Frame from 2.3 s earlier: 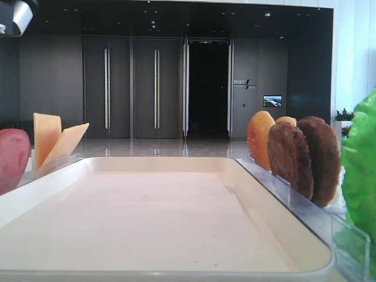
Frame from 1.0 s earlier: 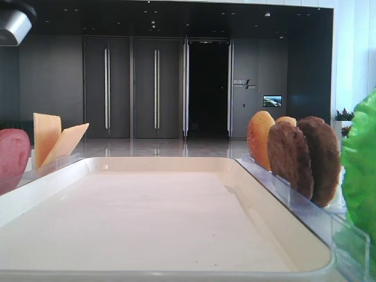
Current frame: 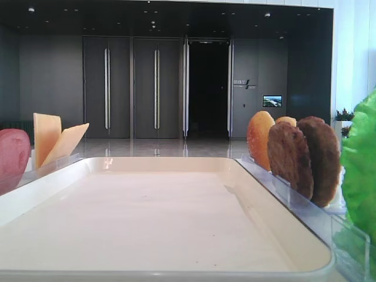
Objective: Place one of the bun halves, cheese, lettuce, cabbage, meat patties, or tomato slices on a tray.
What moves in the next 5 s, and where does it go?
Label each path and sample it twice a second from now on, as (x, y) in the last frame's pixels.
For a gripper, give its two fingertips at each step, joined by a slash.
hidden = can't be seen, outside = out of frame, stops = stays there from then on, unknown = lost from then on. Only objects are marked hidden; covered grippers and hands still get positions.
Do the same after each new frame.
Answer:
toasted bun half: hidden hidden hidden (131, 34) (130, 140) (159, 151) (153, 184) (150, 191) (145, 196) (136, 221) (135, 224)
black gripper: outside outside outside (116, 6)/(82, 26) (119, 112)/(86, 130) (147, 127)/(119, 143) (143, 160)/(115, 175) (144, 159)/(111, 181) (137, 147)/(101, 185) (119, 109)/(80, 150) (98, 31)/(57, 75)

